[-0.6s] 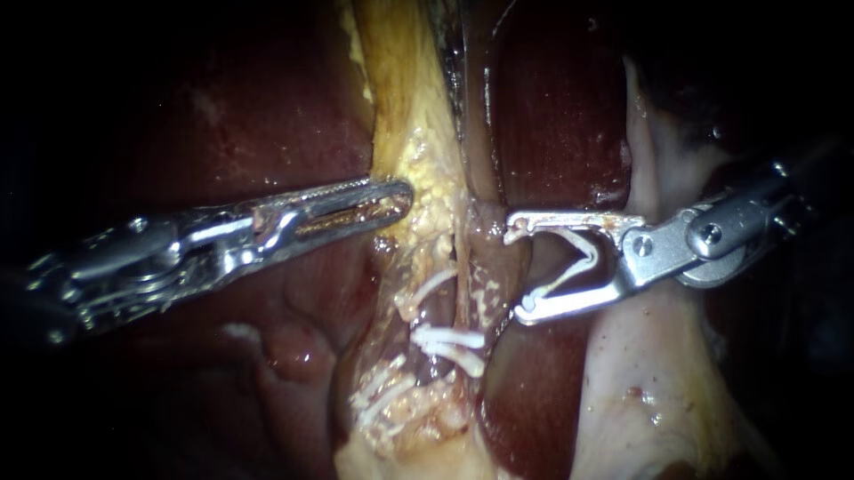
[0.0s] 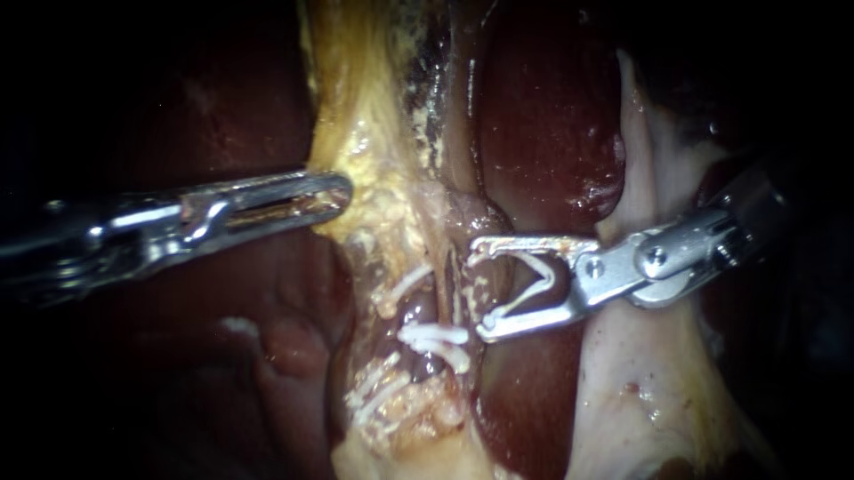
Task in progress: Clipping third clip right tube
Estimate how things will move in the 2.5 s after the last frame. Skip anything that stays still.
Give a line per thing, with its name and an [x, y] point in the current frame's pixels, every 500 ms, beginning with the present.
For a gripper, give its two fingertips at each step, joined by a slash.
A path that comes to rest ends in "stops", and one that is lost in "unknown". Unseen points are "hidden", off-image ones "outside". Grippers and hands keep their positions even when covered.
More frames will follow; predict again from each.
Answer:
white surgical clip: [519, 281] [460, 304] [429, 311] [429, 297] [433, 292] [435, 289]
yellowish gallbladder: [384, 123] [361, 124] [358, 125] stops
left gripper: [347, 181]/[351, 195] [300, 179]/[304, 193] [295, 180]/[298, 193] [290, 176]/[293, 190] [285, 173]/[288, 187] [282, 171]/[286, 185]
right gripper: [472, 247]/[480, 333] [423, 269]/[425, 353] [396, 278]/[392, 356] [389, 269]/[387, 332] [391, 276]/[389, 311] [392, 280]/[391, 299]

